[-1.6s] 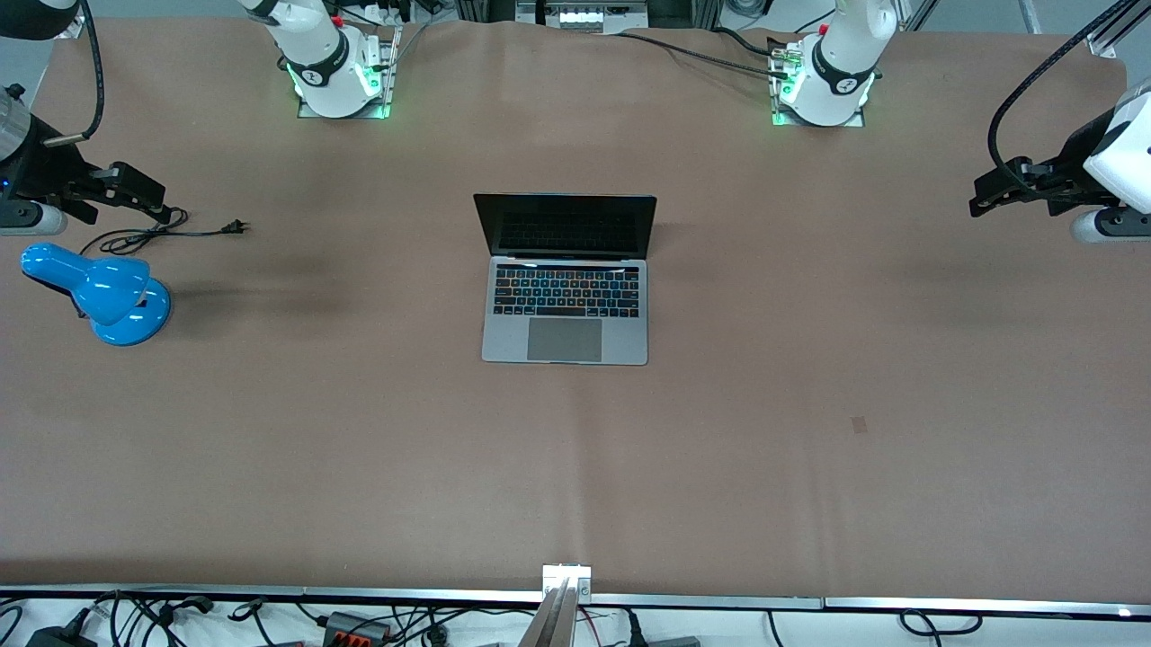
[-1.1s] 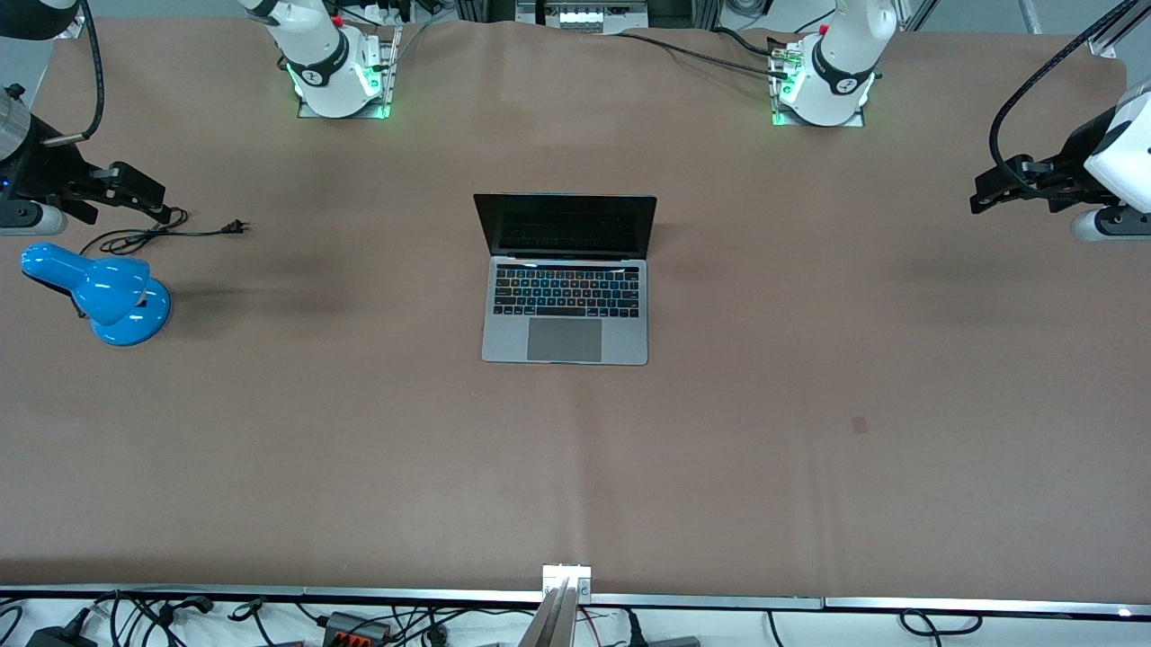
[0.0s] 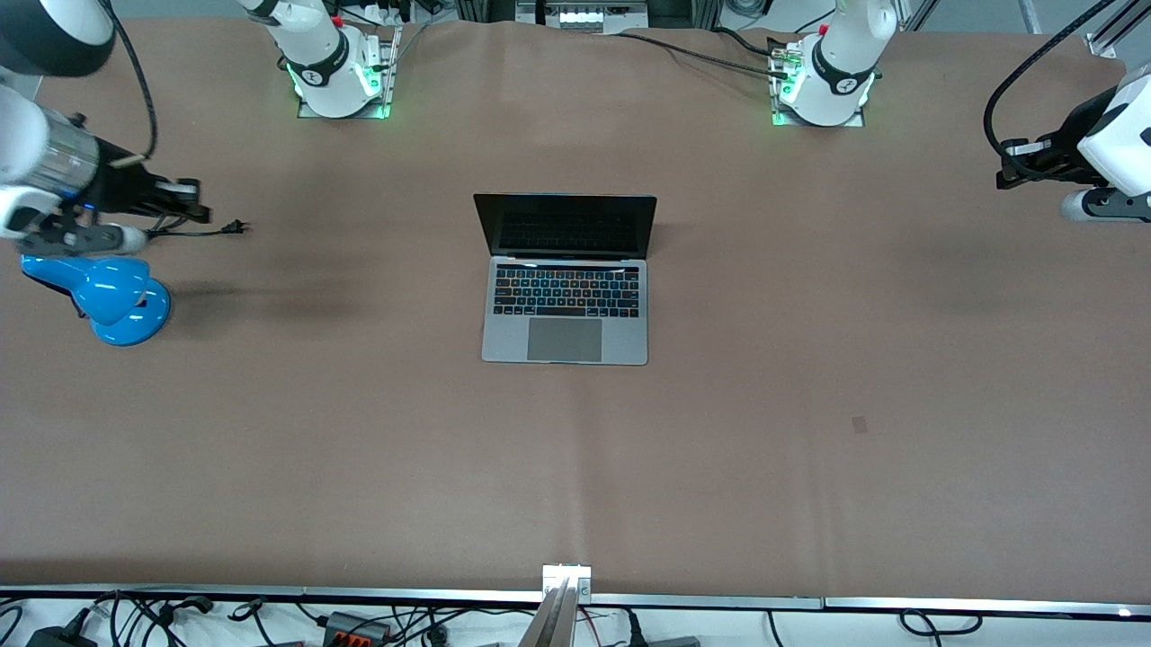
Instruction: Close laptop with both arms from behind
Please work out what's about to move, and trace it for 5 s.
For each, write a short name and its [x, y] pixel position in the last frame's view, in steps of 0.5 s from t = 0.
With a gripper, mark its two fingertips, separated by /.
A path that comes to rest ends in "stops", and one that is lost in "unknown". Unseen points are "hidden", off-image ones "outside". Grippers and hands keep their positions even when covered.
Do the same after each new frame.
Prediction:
silver laptop: [565, 277] [565, 277] [565, 277] [565, 277] [565, 277] [565, 280] [565, 290] [565, 305] stops
robot's left gripper: [999, 182]/[1000, 182] [923, 172]/[923, 172] [789, 167]/[789, 167] [696, 160]/[697, 160] [660, 175]/[660, 175] [645, 197]/[645, 197] [635, 213]/[635, 213] [637, 244]/[637, 244] [633, 260]/[634, 260] [633, 272]/[633, 272] [631, 279]/[631, 279]
robot's right gripper: [206, 217]/[207, 217] [337, 195]/[338, 195] [425, 146]/[426, 145] [490, 143]/[490, 142] [496, 167]/[497, 167] [494, 182]/[495, 182] [497, 216]/[498, 216] [497, 256]/[497, 256] [502, 289]/[503, 289] [502, 316]/[502, 316] [503, 329]/[504, 328]

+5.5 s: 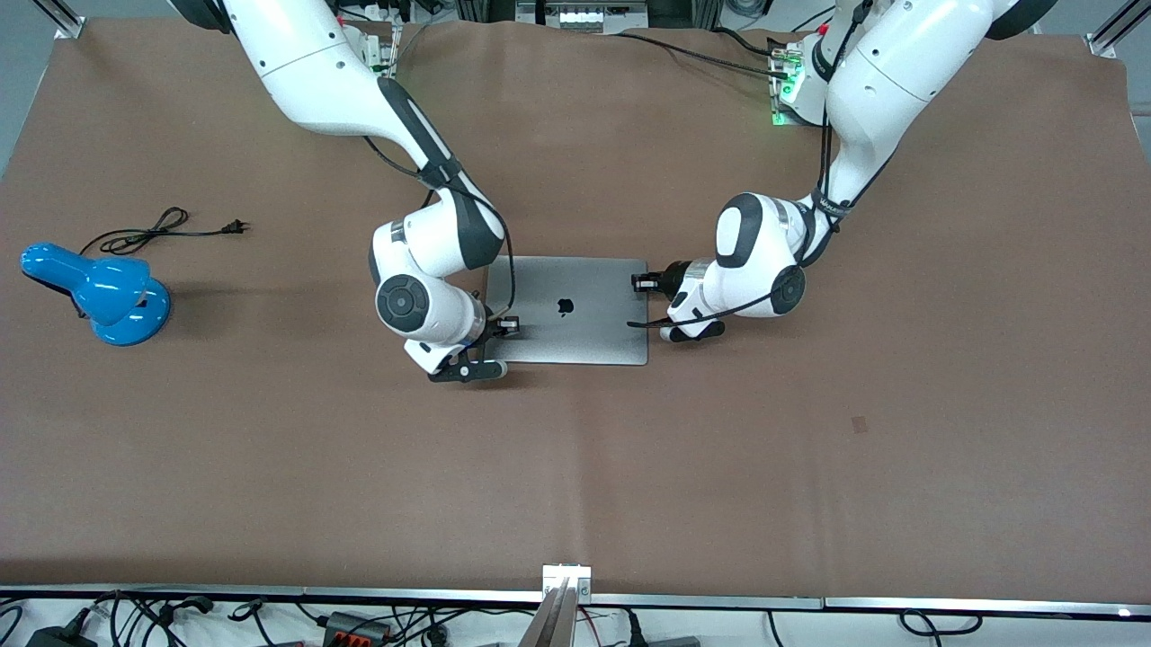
robot's left gripper: [630, 280]/[631, 280] [642, 272]/[643, 272] [740, 259]/[742, 259] [842, 252]/[861, 252] [952, 253]/[1019, 243] [956, 221]/[1026, 207] [959, 215]/[1027, 201] [957, 230]/[1025, 216] [953, 217]/[1023, 205] [953, 207]/[1024, 198] [968, 201]/[1040, 197]
robot's right gripper: [498, 333]/[498, 333] [423, 315]/[423, 315] [353, 294]/[356, 294] [261, 288]/[306, 289] [137, 285]/[209, 288] [78, 289]/[147, 295] [72, 281]/[141, 285] [96, 233]/[164, 235] stops

